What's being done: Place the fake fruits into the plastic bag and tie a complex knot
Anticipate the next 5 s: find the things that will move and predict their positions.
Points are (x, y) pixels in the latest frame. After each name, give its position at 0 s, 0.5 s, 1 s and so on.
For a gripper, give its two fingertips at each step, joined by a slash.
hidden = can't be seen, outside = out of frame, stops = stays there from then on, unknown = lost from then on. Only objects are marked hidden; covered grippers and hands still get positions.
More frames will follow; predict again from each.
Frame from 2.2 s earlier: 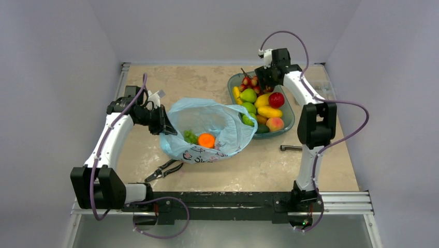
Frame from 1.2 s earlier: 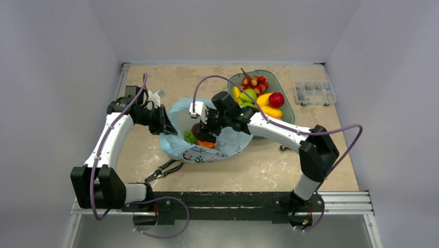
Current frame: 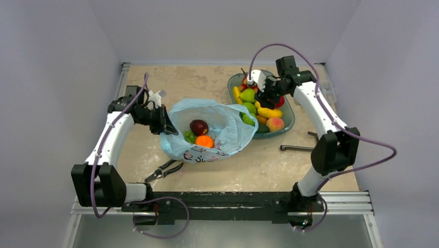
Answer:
light blue printed plastic bag: (208, 131) (208, 131) (208, 131) (208, 131) (208, 131) (208, 131) (208, 131) (208, 130) (208, 128) (206, 126) (202, 124)
long yellow mango: (270, 112) (270, 113) (271, 111) (271, 110) (268, 111) (245, 102) (201, 129) (215, 128) (215, 127) (217, 127) (221, 127)
bright red apple: (276, 100) (276, 100) (276, 99) hidden (274, 100) (273, 112) (273, 112) hidden (273, 112) stops
robot's left gripper: (178, 133)/(178, 133) (178, 133)/(178, 133) (178, 133)/(178, 133) (178, 133)/(178, 133) (178, 133)/(178, 133) (178, 133)/(178, 133) (178, 133)/(178, 133) (178, 131)/(178, 131) (178, 127)/(178, 127) (178, 125)/(178, 125) (169, 114)/(172, 115)
robot's right gripper: (261, 106)/(264, 96) (266, 114)/(267, 107) (266, 115)/(267, 107) (265, 115)/(266, 107) (261, 113)/(262, 107) (247, 80)/(250, 73) (198, 132)/(197, 124) (197, 127)/(201, 106) (249, 116)/(261, 105) (249, 121)/(250, 120) (246, 101)/(246, 101)

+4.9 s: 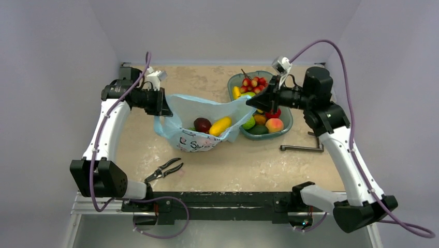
light blue printed plastic bag: (202, 123) (202, 128) (202, 129) (204, 128) (204, 128) (203, 127) (201, 127) (202, 126) (209, 127) stops
robot's left gripper: (172, 114)/(173, 114) (174, 79)/(188, 96) (225, 99)/(234, 118) (231, 105)/(231, 105) (230, 101)/(230, 101) (229, 97)/(229, 97) (206, 93)/(215, 115) (215, 106)/(217, 129) (204, 106)/(205, 114) (206, 128)/(206, 128) (208, 128)/(208, 128)
robot's right gripper: (247, 101)/(247, 101) (234, 102)/(234, 102) (227, 101)/(227, 101) (226, 104)/(232, 91) (229, 113)/(239, 98) (212, 108)/(218, 101) (213, 115)/(213, 115) (214, 118)/(214, 118) (220, 117)/(220, 117) (218, 112)/(218, 112) (219, 120)/(225, 109)

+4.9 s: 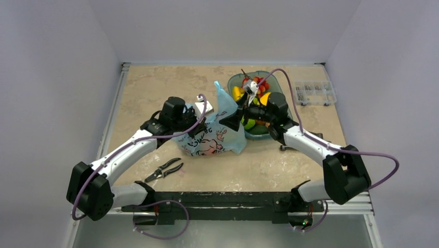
robot's left gripper: (208, 128)/(208, 128) (211, 133)/(211, 133) (204, 130)/(205, 132) (158, 111)/(176, 121) (170, 123)/(180, 132) (173, 114)/(182, 126) (179, 129)/(180, 130) (179, 122)/(184, 130) (183, 121)/(183, 121) stops
robot's right gripper: (219, 121)/(225, 110) (208, 117)/(217, 112) (209, 120)/(209, 120) (212, 119)/(212, 119) (212, 120)/(212, 120) (208, 118)/(208, 118) (209, 118)/(209, 118) (209, 118)/(209, 118) (210, 117)/(210, 117) (210, 124)/(214, 114) (209, 109)/(218, 87)

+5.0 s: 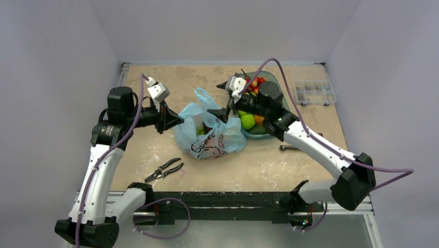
robot's left gripper: (184, 120)/(184, 120) (185, 120)/(185, 120) (185, 115)/(185, 115) (172, 106)/(179, 111) (167, 126)/(176, 138) (183, 123)/(189, 133) (191, 123)/(191, 123) (195, 129)/(195, 129) (175, 126)/(184, 136) (191, 129)/(194, 135) (193, 128)/(193, 129)
robot's right gripper: (207, 110)/(215, 88) (179, 132)/(183, 109) (181, 133)/(182, 130) (186, 141)/(186, 141) (186, 139)/(186, 139) (186, 138)/(186, 138) (186, 142)/(188, 132) (183, 139)/(184, 138) stops

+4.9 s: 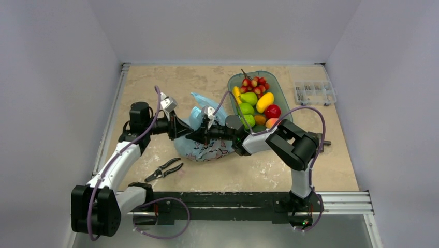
robot's left gripper: (193, 129)/(193, 130) (193, 125)/(195, 130) (193, 131)/(193, 131) (190, 128)/(190, 128) (193, 126)/(193, 126) (202, 126)/(202, 126) (203, 123)/(203, 123) (206, 122)/(206, 122) (201, 119)/(201, 119) (198, 120)/(198, 120) (179, 101)/(190, 111)
robot's right gripper: (186, 137)/(186, 137) (185, 140)/(185, 140) (186, 145)/(187, 135) (208, 122)/(214, 104) (216, 129)/(222, 115) (216, 123)/(216, 123) (214, 133)/(215, 118) (209, 126)/(212, 113) (205, 124)/(210, 112) (210, 117)/(210, 117) (212, 119)/(212, 119)

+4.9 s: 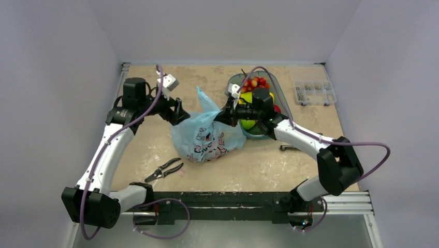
robot's left gripper: (179, 104)/(190, 115) (192, 89)/(198, 99) (197, 98)/(197, 98) (195, 99)/(195, 99) (204, 138)/(204, 138) (199, 132)/(199, 132) (205, 134)/(205, 134) (207, 132)/(207, 132) (208, 131)/(208, 131) (209, 131)/(209, 131) (212, 129)/(212, 129)
robot's right gripper: (212, 119)/(212, 119) (212, 121)/(212, 121) (212, 122)/(212, 122) (212, 125)/(212, 121) (210, 122)/(210, 122) (211, 128)/(211, 128) (211, 129)/(211, 129) (213, 136)/(213, 136) (220, 112)/(222, 102) (216, 118)/(217, 116) (212, 140)/(213, 134)

